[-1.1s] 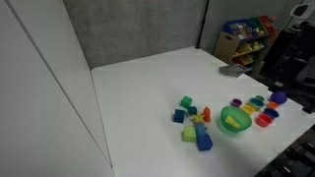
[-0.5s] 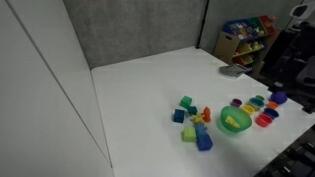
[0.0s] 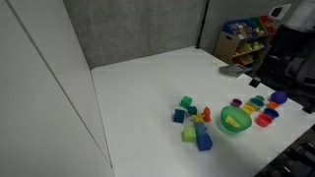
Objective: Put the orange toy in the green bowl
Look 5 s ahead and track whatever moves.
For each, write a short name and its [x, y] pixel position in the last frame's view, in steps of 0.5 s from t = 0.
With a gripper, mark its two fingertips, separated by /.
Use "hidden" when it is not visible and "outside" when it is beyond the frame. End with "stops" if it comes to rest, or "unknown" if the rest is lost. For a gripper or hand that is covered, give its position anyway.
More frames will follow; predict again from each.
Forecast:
orange toy: [207, 115] [207, 115] [207, 115] [207, 115] [207, 115] [208, 115] [212, 112] [218, 107] [234, 102] [245, 106] [232, 117]
gripper: [262, 77]/[254, 86] [246, 81]/[236, 89] [234, 94]/[223, 101] [224, 101]/[212, 108] [219, 106]/[207, 111] [214, 112]/[205, 115] [213, 111]/[209, 112] [223, 103]/[219, 105] [239, 99]/[235, 100] [251, 102]/[246, 103] [260, 100]/[244, 105]

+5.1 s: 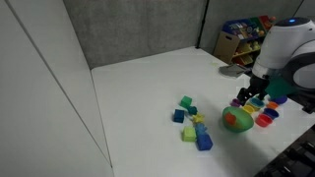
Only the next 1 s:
gripper: [260, 100]/[243, 105] [265, 93]/[251, 99] [290, 78]/[276, 86]

